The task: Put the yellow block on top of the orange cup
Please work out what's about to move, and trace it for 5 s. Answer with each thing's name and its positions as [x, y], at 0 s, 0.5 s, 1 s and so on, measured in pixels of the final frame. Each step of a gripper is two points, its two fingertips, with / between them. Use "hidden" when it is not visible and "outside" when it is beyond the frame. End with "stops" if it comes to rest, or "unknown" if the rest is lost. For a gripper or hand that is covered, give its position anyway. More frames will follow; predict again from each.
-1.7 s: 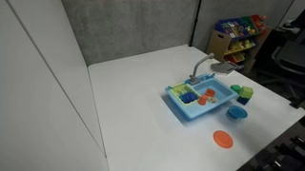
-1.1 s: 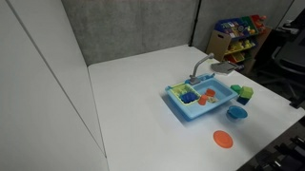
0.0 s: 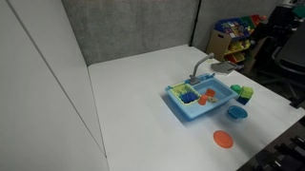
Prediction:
gripper: [266, 51]/[251, 50] [258, 66]/[242, 66] [256, 78]/[241, 78] [255, 76]/[240, 76] [253, 76]/[238, 75] [250, 78]/[236, 78] [256, 84]/[241, 83] [256, 87]/[241, 86] [255, 88]/[241, 87] [255, 91]/[241, 90] [251, 92]/[243, 92]

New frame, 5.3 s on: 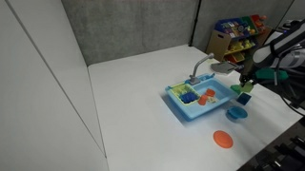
yellow-green block: [246, 87] [241, 85] [235, 84] [229, 82] [220, 82] [216, 83] [214, 86] [213, 89] [213, 90] [209, 91] [207, 93]
gripper: [249, 87]/[242, 87] [239, 82]/[232, 81] [237, 82]/[229, 81] [233, 82]/[225, 82] [222, 80]/[215, 81] [219, 83]/[212, 85] [216, 87]/[210, 90] [215, 87]/[210, 90] [215, 88]/[209, 91] [211, 89]/[206, 92] [210, 90]/[204, 93]

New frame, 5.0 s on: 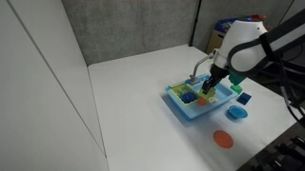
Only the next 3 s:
gripper: [210, 90]/[204, 93] [209, 90]/[204, 94] [212, 87]/[202, 93] [212, 82]/[202, 87] [223, 72]/[212, 76] [241, 59]/[230, 61] [259, 38]/[246, 41]

